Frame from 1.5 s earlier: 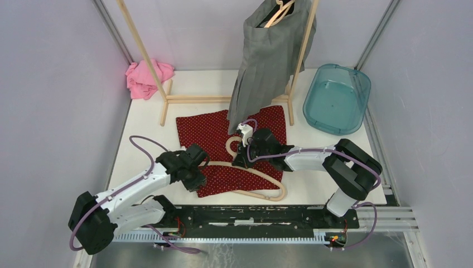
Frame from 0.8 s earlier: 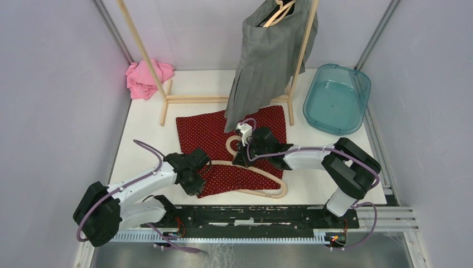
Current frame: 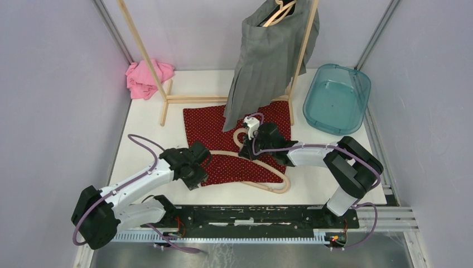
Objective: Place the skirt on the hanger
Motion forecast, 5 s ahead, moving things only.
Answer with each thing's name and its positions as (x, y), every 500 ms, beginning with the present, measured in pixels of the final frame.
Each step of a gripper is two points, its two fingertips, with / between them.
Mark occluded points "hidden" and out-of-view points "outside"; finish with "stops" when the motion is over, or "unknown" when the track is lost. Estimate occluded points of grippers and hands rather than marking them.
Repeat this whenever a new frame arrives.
red polka-dot skirt: (238, 143) (238, 143) (238, 143) (236, 144) (233, 146) (229, 147) (226, 148) (225, 148) (229, 147) (230, 146) (225, 149)
light wooden hanger: (242, 165) (242, 165) (242, 166) (240, 165) (239, 164) (236, 158) (231, 147) (230, 143) (234, 142) (232, 144) (222, 146)
robot's left gripper: (197, 185)/(204, 180) (200, 185)/(208, 179) (203, 183)/(204, 182) (197, 173)/(197, 173) (186, 173)/(186, 173) (182, 174)/(182, 174) (180, 176)/(180, 176) (176, 177)/(177, 176) (175, 180)/(182, 175) (185, 172)/(190, 168) (196, 175)/(201, 171)
robot's right gripper: (241, 153)/(241, 153) (240, 153)/(240, 153) (240, 154)/(240, 154) (240, 153)/(240, 153) (240, 152)/(240, 152) (239, 146)/(239, 146) (230, 133)/(230, 133) (230, 129)/(230, 129) (231, 128)/(231, 128) (227, 138)/(227, 138) (217, 142)/(217, 142)

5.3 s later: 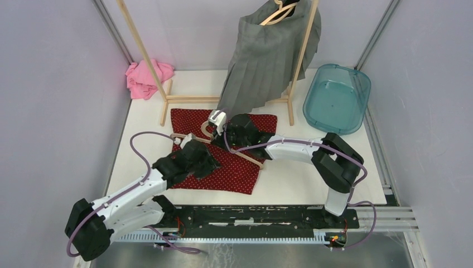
red polka-dot skirt: (220, 151) (215, 152) (215, 152) (215, 152) (216, 151) (222, 148) (228, 148) (235, 151) (242, 150) (247, 152) (245, 154)
light wooden hanger: (216, 147) (212, 147) (214, 145) (215, 143) (218, 137) (223, 134) (228, 133) (234, 133) (241, 128) stops
robot's left gripper: (211, 170)/(220, 165) (220, 174)/(222, 173) (220, 180)/(222, 179) (215, 185)/(217, 184) (215, 186)/(216, 184) (212, 186)/(216, 183) (213, 169)/(218, 167) (211, 169)/(216, 166) (203, 150)/(212, 146) (194, 140)/(209, 136) (199, 154)/(212, 151)
robot's right gripper: (211, 142)/(211, 142) (207, 143)/(207, 143) (210, 139)/(210, 139) (213, 136)/(213, 136) (217, 129)/(217, 129) (218, 127)/(218, 127) (224, 128)/(224, 128) (229, 130)/(229, 130) (236, 123)/(236, 123) (243, 127)/(243, 127) (239, 128)/(239, 128)

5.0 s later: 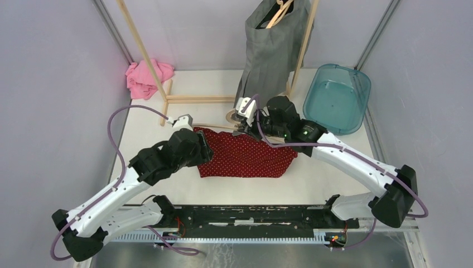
red polka-dot skirt: (245, 154) (237, 158) (235, 157) (236, 155) (237, 154) (235, 146) (231, 138) (220, 127) (215, 127) (214, 122) (214, 123)
light wooden hanger: (241, 130) (235, 137) (234, 133) (234, 132) (235, 130) (233, 121) (231, 111) (224, 99) (220, 99) stops
robot's left gripper: (200, 155)/(213, 152) (214, 166)/(225, 164) (216, 164)/(226, 162) (216, 164)/(226, 162) (215, 164)/(225, 162) (215, 159)/(225, 156) (218, 157)/(228, 154) (230, 160)/(240, 157) (238, 154)/(247, 152) (241, 162)/(253, 161) (240, 163)/(256, 162)
robot's right gripper: (238, 128)/(238, 128) (230, 132)/(230, 132) (228, 128)/(228, 128) (228, 128)/(228, 128) (230, 127)/(230, 127) (230, 117)/(230, 117) (226, 104)/(226, 104) (219, 89)/(219, 89) (215, 91)/(215, 91) (215, 87)/(215, 87) (216, 86)/(216, 86)

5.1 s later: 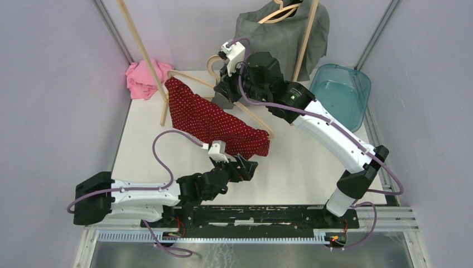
red polka-dot skirt: (214, 123) (215, 124) (217, 126) (229, 138) (247, 154) (245, 174) (242, 181) (238, 181) (232, 179) (206, 189) (204, 192)
light wooden hanger: (220, 96) (220, 97) (221, 98) (231, 110) (246, 126) (246, 143) (243, 151) (240, 149) (236, 148) (214, 160) (204, 173)
robot's left gripper: (239, 162)/(256, 162) (239, 156)/(249, 155) (241, 156)/(241, 156) (217, 139)/(232, 139) (200, 136)/(223, 140) (206, 139)/(227, 152) (207, 149)/(225, 166) (216, 160)/(224, 168) (214, 158)/(223, 165) (208, 149)/(216, 154) (209, 151)/(209, 151)
robot's right gripper: (216, 86)/(216, 86) (216, 88)/(216, 88) (216, 89)/(216, 89) (226, 100)/(226, 100) (239, 120)/(239, 120) (241, 138)/(241, 138) (241, 145)/(241, 145) (241, 145)/(241, 145) (240, 144)/(239, 141) (245, 129)/(247, 118) (248, 139)/(253, 129)

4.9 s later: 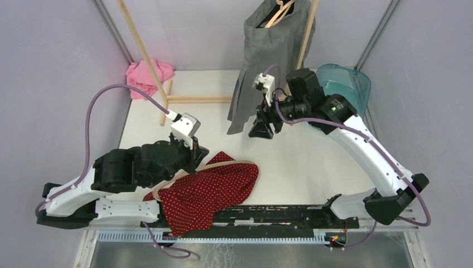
red polka-dot skirt: (204, 192) (204, 192) (204, 192) (206, 188) (209, 181) (210, 174) stops
light wooden hanger: (204, 173) (204, 173) (204, 172) (205, 167) (208, 160) (208, 153) stops
robot's left gripper: (209, 150)/(209, 150) (207, 160)/(207, 160) (203, 162)/(203, 162) (202, 162)/(202, 162) (201, 162)/(201, 162) (198, 161)/(198, 161) (194, 161)/(194, 161) (192, 162)/(192, 162) (182, 161)/(196, 165) (175, 162)/(190, 166) (173, 163)/(187, 168)
robot's right gripper: (249, 134)/(253, 125) (223, 147)/(227, 139) (212, 161)/(215, 151) (208, 165)/(209, 157) (207, 151)/(207, 151) (213, 131)/(213, 131) (213, 128)/(213, 128) (203, 124)/(207, 117) (193, 135)/(201, 130) (199, 145)/(206, 141) (198, 148)/(205, 144)

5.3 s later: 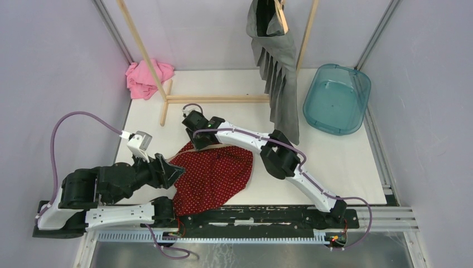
robot's right gripper: (197, 147)/(202, 145) (205, 141)/(205, 141) (194, 131)/(197, 129) (200, 146)/(205, 142) (201, 149)/(207, 145) (198, 149)/(206, 144) (206, 143)/(206, 143) (205, 123)/(205, 123) (199, 136)/(203, 133) (204, 146)/(210, 142) (199, 147)/(209, 142)

